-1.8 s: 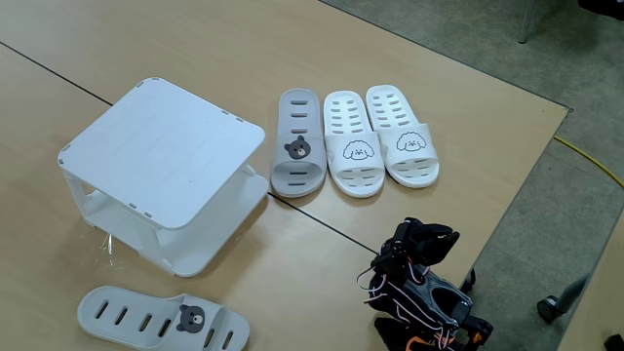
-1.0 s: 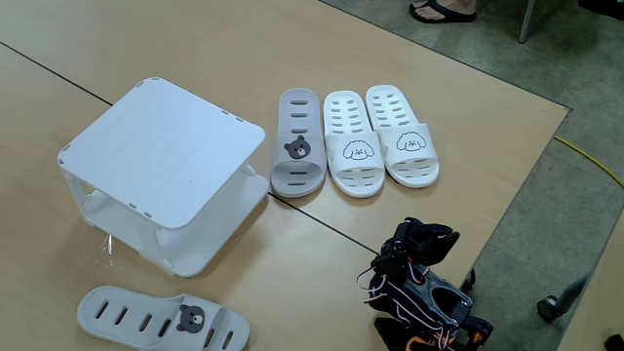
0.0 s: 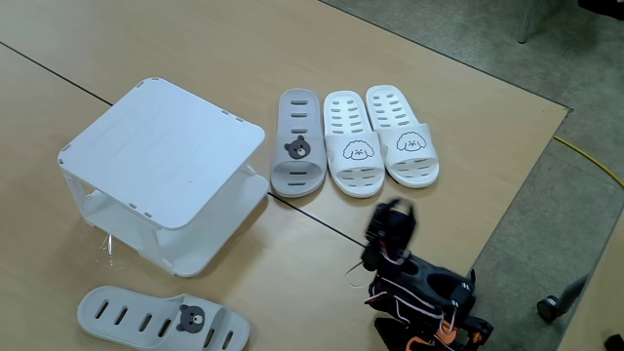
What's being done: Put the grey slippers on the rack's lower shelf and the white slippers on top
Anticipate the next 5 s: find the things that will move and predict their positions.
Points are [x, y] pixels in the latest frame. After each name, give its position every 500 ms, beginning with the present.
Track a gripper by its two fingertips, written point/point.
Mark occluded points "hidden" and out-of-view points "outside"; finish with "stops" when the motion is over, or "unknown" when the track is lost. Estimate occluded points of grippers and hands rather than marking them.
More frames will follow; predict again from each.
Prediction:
grey slipper with bear face: [164, 321] [164, 321] [164, 321] [164, 321] [164, 321] [162, 321] [181, 313] [234, 270] [209, 232] [170, 219] [160, 221]
gripper: [406, 196]/[405, 196] [281, 207]/[281, 207] [254, 329]/[254, 331] [220, 317]/[226, 328] [197, 321]/[203, 333] [174, 317]/[178, 329] [178, 307]/[178, 307] [251, 252]/[251, 253] [231, 211]/[231, 211] [182, 208]/[182, 208] [157, 202]/[157, 207]

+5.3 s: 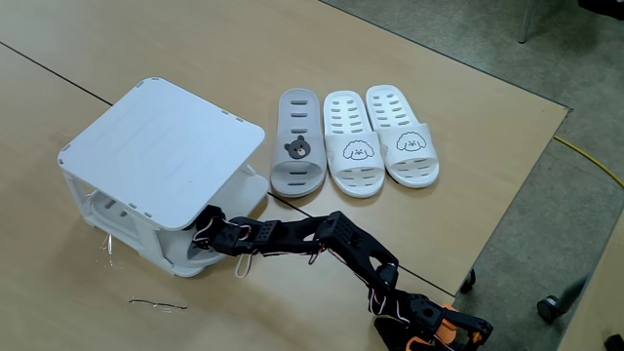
grey slipper with bear face: [298, 143] [298, 143] [298, 143] [298, 143] [298, 143] [298, 143] [299, 134] [313, 120] [337, 141] [304, 190] [257, 205]
gripper: [168, 214]/[172, 229] [193, 220]/[198, 235] [245, 212]/[245, 212] [290, 202]/[290, 202] [298, 158]/[294, 168] [300, 138]/[295, 152] [298, 129]/[297, 129] [317, 93]/[317, 93] [344, 133]/[344, 133] [307, 174]/[307, 174] [271, 211]/[271, 211]

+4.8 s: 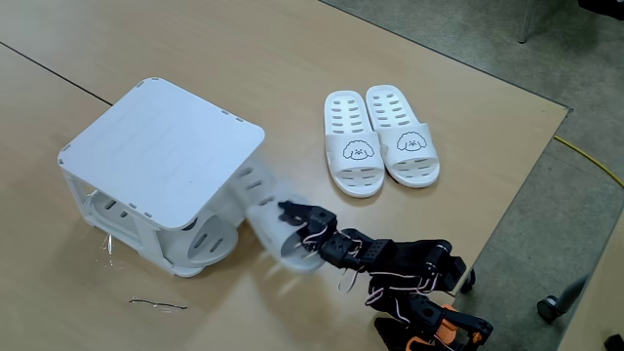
grey slipper with bear face: [273, 211] [239, 199] [219, 186] [203, 172] [211, 172] [214, 178] stops
white slipper with dog face: [353, 144] [353, 144] [353, 144] [353, 144] [353, 144] [353, 144] [353, 144] [353, 144] [353, 144] [347, 129] [351, 96]
gripper: [279, 204]/[279, 204] [247, 191]/[247, 191] [224, 165]/[224, 166] [213, 157]/[212, 171] [255, 152]/[254, 168] [280, 159]/[278, 173] [304, 189]/[304, 189] [371, 169]/[367, 180] [367, 139]/[360, 152] [357, 127]/[357, 128] [361, 73]/[360, 74]

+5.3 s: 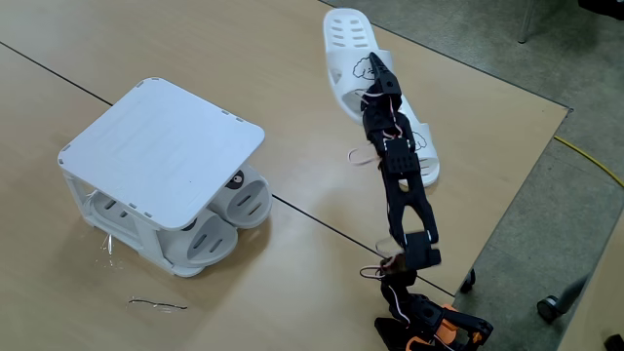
white slipper with dog face: [359, 68] [244, 162] [156, 193] [136, 173] stops
gripper: [369, 57]/[368, 57] [273, 145]/[272, 145] [176, 168]/[176, 168] [152, 148]/[152, 149] [155, 140]/[155, 158] [170, 144]/[172, 163] [242, 125]/[239, 143] [297, 168]/[297, 168] [381, 172]/[381, 172] [430, 149]/[424, 160] [413, 130]/[405, 141]

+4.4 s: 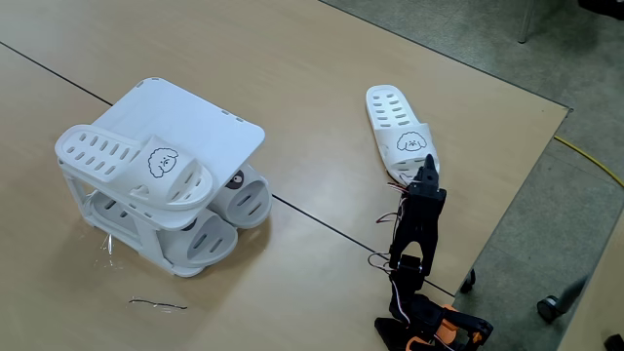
white slipper with dog face: [403, 137] [402, 135] [398, 118] [388, 78] [378, 39] [252, 77] [207, 100] [181, 119] [182, 123] stops
gripper: [429, 154]/[425, 162] [418, 134]/[410, 145] [407, 122]/[405, 125] [420, 61]/[420, 62] [382, 38]/[381, 38] [260, 74]/[260, 75] [212, 91]/[212, 92] [198, 102]/[198, 113] [207, 108]/[208, 126] [238, 124]/[239, 143] [314, 126]/[314, 126]

